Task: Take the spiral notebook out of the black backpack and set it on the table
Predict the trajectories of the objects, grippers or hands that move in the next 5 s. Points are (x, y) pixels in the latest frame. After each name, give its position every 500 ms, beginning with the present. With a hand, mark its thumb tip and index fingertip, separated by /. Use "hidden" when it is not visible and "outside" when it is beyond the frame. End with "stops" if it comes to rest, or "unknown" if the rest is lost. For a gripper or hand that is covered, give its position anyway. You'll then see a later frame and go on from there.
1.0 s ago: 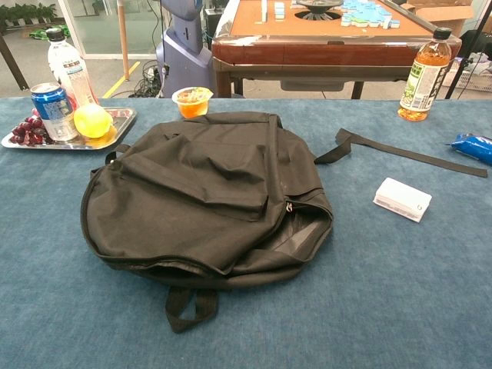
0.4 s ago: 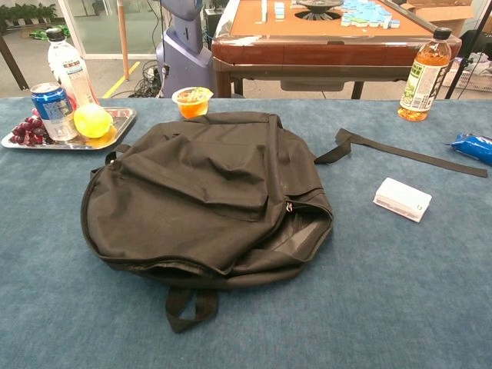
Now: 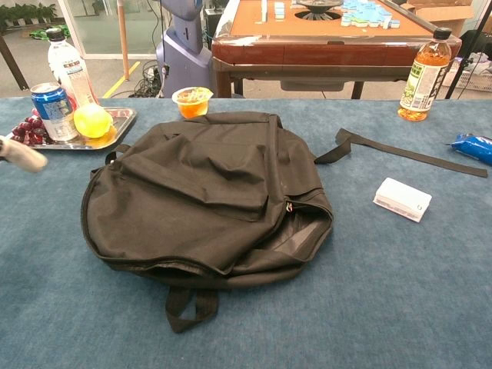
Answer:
black backpack: (209, 202) (209, 202) (209, 202) (211, 201) (211, 200) (204, 183) (207, 172) (206, 172) (204, 168) stops
left robot hand: (0, 258)/(43, 167) (69, 268)/(127, 192) (128, 272)/(169, 213) (149, 244)/(160, 227) (167, 171)/(165, 157) (171, 93)/(173, 72) (181, 73)/(182, 52) (178, 72)/(179, 51) (170, 69)/(171, 46) (171, 72)/(171, 48) (168, 74)/(168, 52)
right robot hand: outside outside outside outside outside outside (369, 224)/(353, 218) (273, 243)/(257, 221) (251, 237)/(230, 205) (242, 244)/(218, 209) (233, 238)/(211, 206)

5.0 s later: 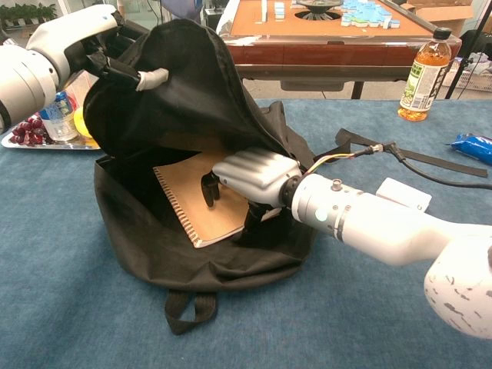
black backpack: (202, 170) (198, 166) (194, 164) (193, 162) (191, 160) (191, 161) (191, 165) (193, 172) (194, 179) (190, 181) (187, 188)
brown spiral notebook: (216, 195) (211, 188) (202, 176) (200, 170) (203, 162) (229, 144) (300, 81) (358, 51) (391, 52) (338, 115) (317, 180)
left robot hand: (168, 74)/(168, 52) (163, 72)/(164, 50) (159, 71)/(160, 49) (155, 70)/(156, 48) (151, 67)/(152, 44) (146, 70)/(148, 47) (140, 82)/(141, 60) (135, 97)/(136, 73) (131, 111)/(133, 85) (128, 113)/(131, 88) (125, 115)/(128, 83)
right robot hand: (233, 238)/(211, 206) (223, 229)/(203, 200) (210, 209)/(195, 192) (204, 195)/(195, 188) (198, 176)/(194, 170) (225, 133)/(218, 124) (323, 38)/(314, 35) (384, 0)/(373, 0) (394, 0)/(382, 0) (329, 87)/(325, 76) (343, 103)/(335, 6)

